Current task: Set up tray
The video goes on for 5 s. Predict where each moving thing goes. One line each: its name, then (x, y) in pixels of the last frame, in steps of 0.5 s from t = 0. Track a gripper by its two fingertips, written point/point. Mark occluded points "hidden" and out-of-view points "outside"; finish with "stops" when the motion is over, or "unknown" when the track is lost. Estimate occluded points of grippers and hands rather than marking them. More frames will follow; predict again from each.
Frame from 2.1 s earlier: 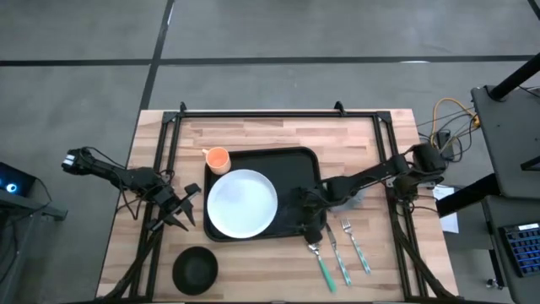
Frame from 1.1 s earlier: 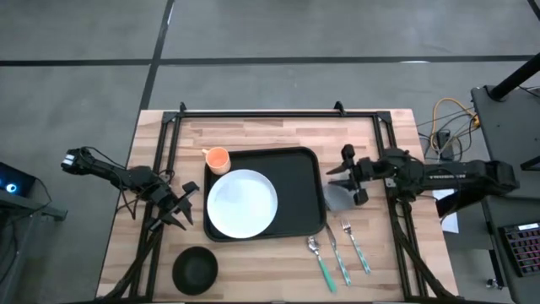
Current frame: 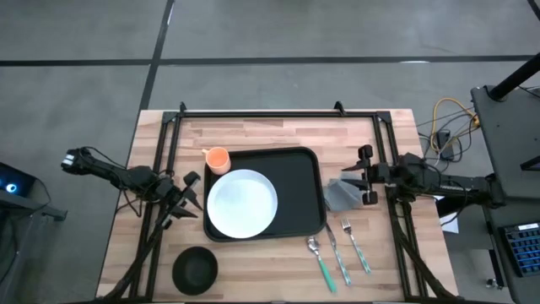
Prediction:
black bowl: (195, 270) (195, 270) (195, 270) (195, 270) (195, 270) (195, 270) (195, 270) (195, 270) (198, 268) (214, 255) (230, 242)
robot's left gripper: (204, 210)/(200, 215) (204, 209)/(201, 214) (226, 218)/(223, 223) (240, 223)/(237, 228) (223, 241)/(220, 247) (212, 250)/(209, 256) (212, 251)/(210, 256) (210, 249)/(208, 254) (208, 246)/(206, 250) (220, 253)/(220, 253) (233, 220)/(233, 220)

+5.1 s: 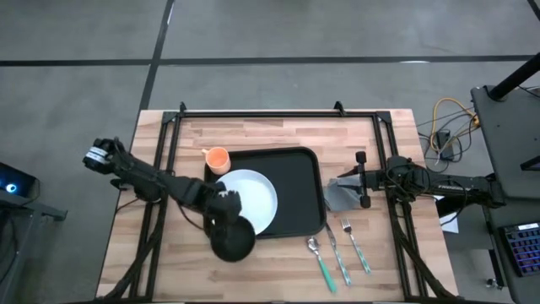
black bowl: (233, 239) (235, 220) (240, 209) stops
robot's left gripper: (230, 215)/(230, 215) (232, 197)/(232, 197) (235, 188)/(235, 188) (235, 186)/(235, 186) (235, 186)/(235, 186) (233, 184)/(234, 187) (233, 182)/(234, 186) (240, 215)/(239, 220) (227, 275)/(222, 280) (217, 289)/(212, 293) (182, 283)/(176, 286)

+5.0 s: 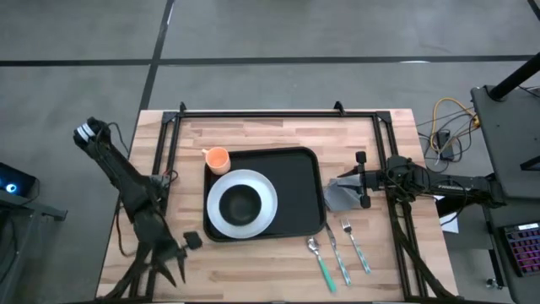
robot's left gripper: (182, 283)/(176, 286) (161, 254)/(155, 257) (149, 244)/(143, 247) (152, 246)/(146, 249) (157, 249)/(151, 252) (161, 251)/(155, 253) stops
robot's right gripper: (337, 185)/(336, 178) (337, 185)/(336, 178) (337, 185)/(336, 179) (337, 185)/(336, 179) (337, 185)/(336, 178) (337, 185)/(336, 179) (337, 185)/(336, 178) (337, 185)/(336, 179) (337, 184)/(336, 177) (346, 173)/(345, 166) (347, 172)/(346, 165)

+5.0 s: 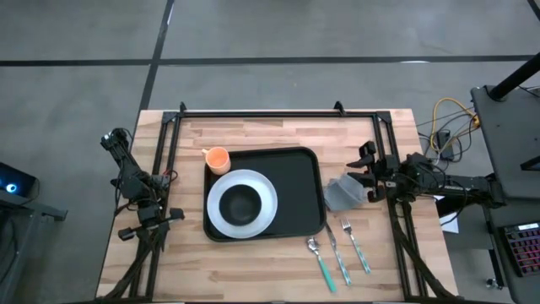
grey cloth napkin: (343, 193) (343, 193) (343, 193) (343, 193) (343, 193) (343, 193) (343, 193) (342, 183) (339, 158) (316, 144) (311, 152)
robot's right gripper: (347, 172)/(346, 165) (348, 169)/(348, 163) (352, 173)/(355, 169) (349, 181)/(352, 177) (342, 188)/(344, 184) (341, 193)/(344, 188) (340, 193)/(342, 189) (342, 187)/(342, 187) (340, 149)/(340, 149) (316, 142)/(316, 142) (316, 153)/(316, 153)

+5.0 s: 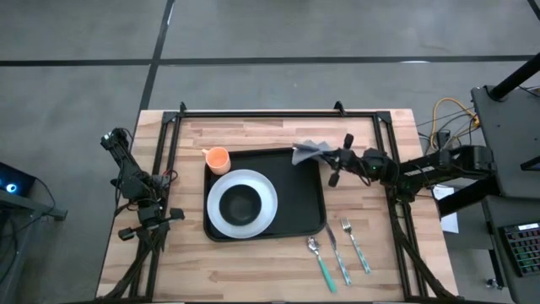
grey cloth napkin: (311, 152) (308, 160) (309, 187) (310, 190) (310, 192) (310, 195) stops
robot's right gripper: (316, 153)/(316, 153) (312, 166)/(312, 166) (312, 189)/(312, 189) (313, 194)/(313, 194) (315, 203)/(313, 196) (317, 205)/(315, 196) (322, 198)/(321, 189) (316, 193)/(318, 184) (305, 201)/(306, 192) (305, 221)/(303, 211) (302, 224)/(302, 213)

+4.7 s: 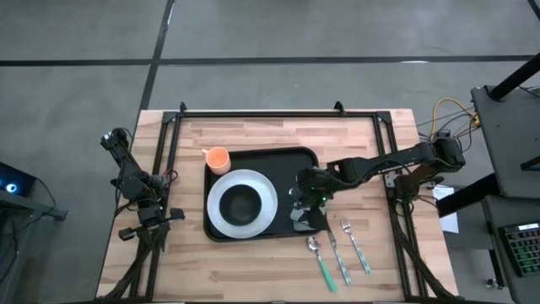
grey cloth napkin: (310, 198) (310, 198) (310, 198) (310, 198) (310, 198) (310, 198) (311, 198) (311, 198) (310, 200) (305, 206) (297, 210)
robot's right gripper: (299, 222)/(297, 212) (298, 224)/(299, 213) (294, 224)/(296, 213) (293, 223)/(296, 212) (293, 224)/(295, 213) (298, 223)/(300, 212) (297, 215)/(298, 207) (299, 217)/(299, 217) (299, 216)/(299, 216) (288, 225)/(288, 225) (279, 231)/(279, 231)

